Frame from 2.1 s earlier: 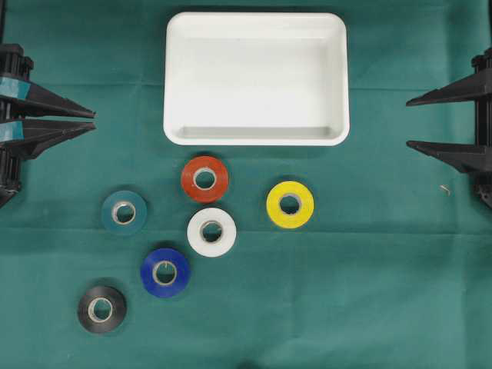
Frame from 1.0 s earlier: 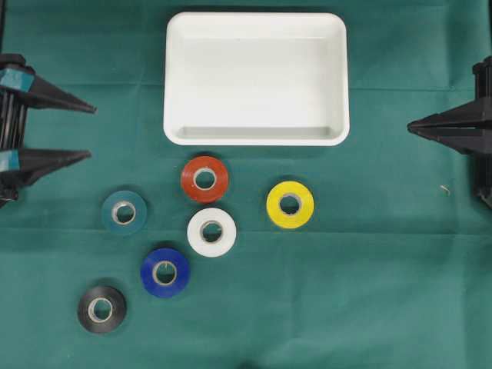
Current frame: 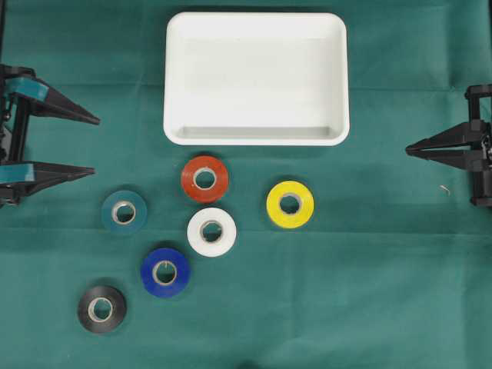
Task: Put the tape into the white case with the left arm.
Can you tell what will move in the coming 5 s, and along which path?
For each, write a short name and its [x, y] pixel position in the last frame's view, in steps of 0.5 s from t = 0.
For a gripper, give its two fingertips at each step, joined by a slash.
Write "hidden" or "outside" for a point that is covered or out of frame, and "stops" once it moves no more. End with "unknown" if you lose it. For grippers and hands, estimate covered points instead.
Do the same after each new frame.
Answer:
robot's left gripper: [97, 114]/[88, 178] [121, 128]/[115, 188] [129, 137]/[122, 195] [128, 139]/[122, 196] [134, 166]/[123, 222] [125, 170]/[114, 224] [127, 171]/[118, 222] [134, 170]/[127, 219] [137, 172]/[130, 219] [135, 189]/[134, 200] [141, 192]/[139, 204]

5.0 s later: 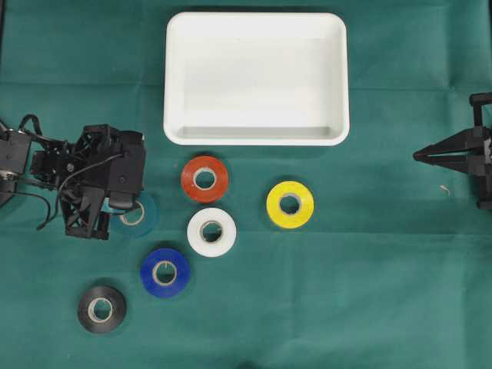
teal tape roll: [133, 214] [159, 172] [198, 122] [237, 104] [246, 105] [246, 109] stops
robot's left gripper: [141, 192]/[139, 204] [159, 156]/[159, 168] [200, 98]/[202, 110] [243, 80]/[245, 91] [248, 82]/[250, 94] [247, 71]/[253, 115] [211, 73]/[215, 121] [170, 105]/[170, 156] [123, 127]/[118, 180] [94, 132]/[89, 184] [94, 133]/[89, 184]

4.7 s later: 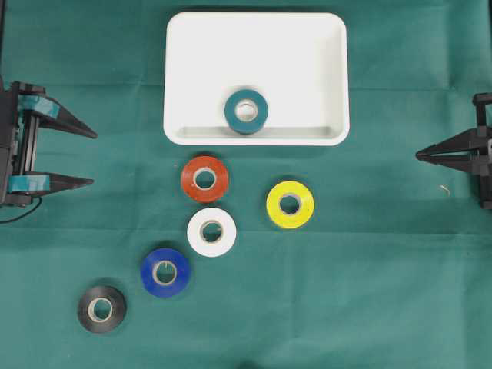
robot's left gripper: [94, 132]/[88, 184] [96, 133]/[91, 185] [127, 151]/[119, 202] [157, 158]/[149, 208] [212, 167]/[204, 216] [253, 174]/[245, 222] [277, 195]/[267, 241] [293, 203]/[283, 249] [294, 206]/[285, 250] [292, 220]/[289, 233] [295, 219]/[292, 233]

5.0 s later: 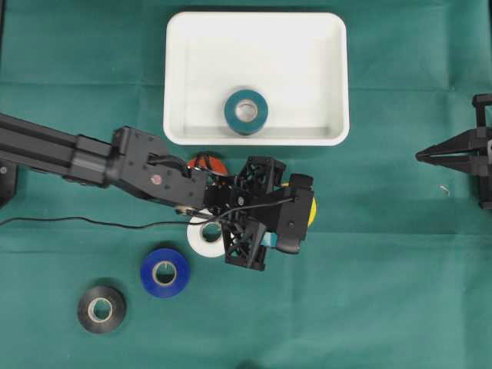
yellow tape roll: [292, 207] [293, 179] [301, 129] [303, 106] stops
robot's left gripper: [295, 219]/[292, 233] [296, 190]/[293, 205] [305, 134]/[304, 148] [308, 114]/[307, 129] [309, 103]/[307, 140] [304, 109]/[300, 151] [278, 122]/[271, 167] [220, 131]/[214, 177] [172, 131]/[166, 177] [133, 133]/[127, 179] [126, 135]/[120, 180]

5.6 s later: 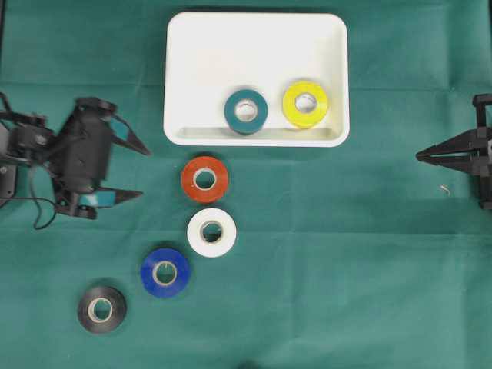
red tape roll: [204, 179] [204, 179] [204, 179] [204, 179] [205, 180] [205, 181] [206, 182] [212, 170] [228, 122] [246, 68] [248, 60]
robot's left gripper: [147, 151]/[138, 195] [172, 166]/[155, 205] [190, 170]/[169, 207] [204, 176]/[182, 210] [211, 179]/[189, 212] [208, 185]/[193, 208] [204, 192]/[197, 202] [206, 196]/[198, 207] [229, 131]/[224, 144] [248, 74]/[245, 88] [249, 64]/[247, 80]

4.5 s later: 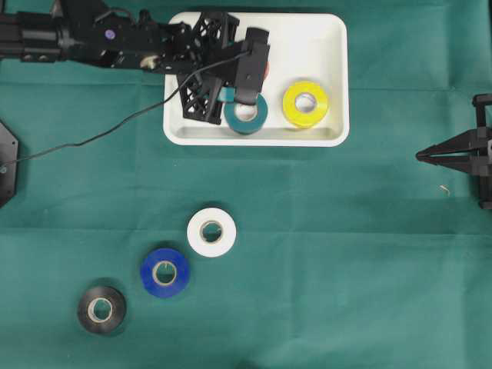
robot's left gripper: [248, 74]/[245, 87] [250, 63]/[247, 80] [246, 51]/[240, 97] [206, 77]/[200, 126] [160, 113]/[155, 163] [123, 133]/[114, 185] [107, 136]/[98, 188] [109, 140]/[99, 191] [132, 170]/[118, 219] [166, 181]/[151, 229] [206, 192]/[191, 238]

